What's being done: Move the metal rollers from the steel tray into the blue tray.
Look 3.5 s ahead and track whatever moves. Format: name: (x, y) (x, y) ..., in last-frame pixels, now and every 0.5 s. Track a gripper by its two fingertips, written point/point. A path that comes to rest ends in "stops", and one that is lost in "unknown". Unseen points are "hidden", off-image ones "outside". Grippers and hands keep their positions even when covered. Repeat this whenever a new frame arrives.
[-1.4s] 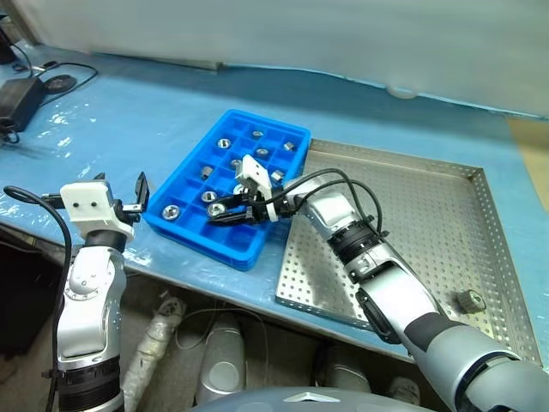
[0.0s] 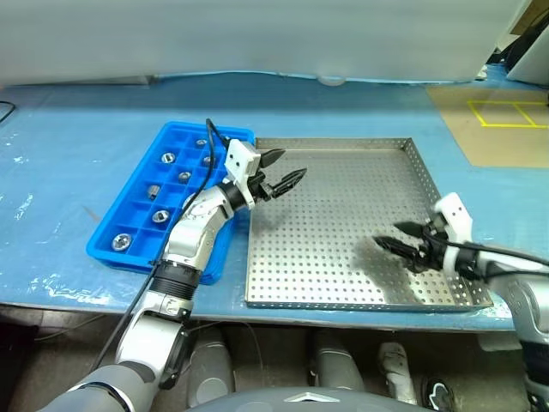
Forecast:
metal roller: hidden hidden hidden (195, 238) (204, 233) (210, 230) (205, 233) hidden
metal roller: (421, 262) (418, 259) (417, 258) (256, 193) (238, 198) hidden (240, 216) hidden
left gripper: (286, 150)/(307, 168) (288, 151)/(309, 171) (260, 145)/(282, 161) (194, 144)/(223, 153) (165, 158)/(199, 165) (162, 156)/(196, 164) (220, 146)/(247, 156) (262, 162)/(288, 185)
right gripper: (393, 224)/(373, 238) (410, 242)/(393, 249) (366, 218)/(354, 226) (260, 183)/(255, 197) (226, 190)/(222, 204) (232, 196)/(225, 214) (286, 165)/(271, 185) (333, 173)/(309, 189)

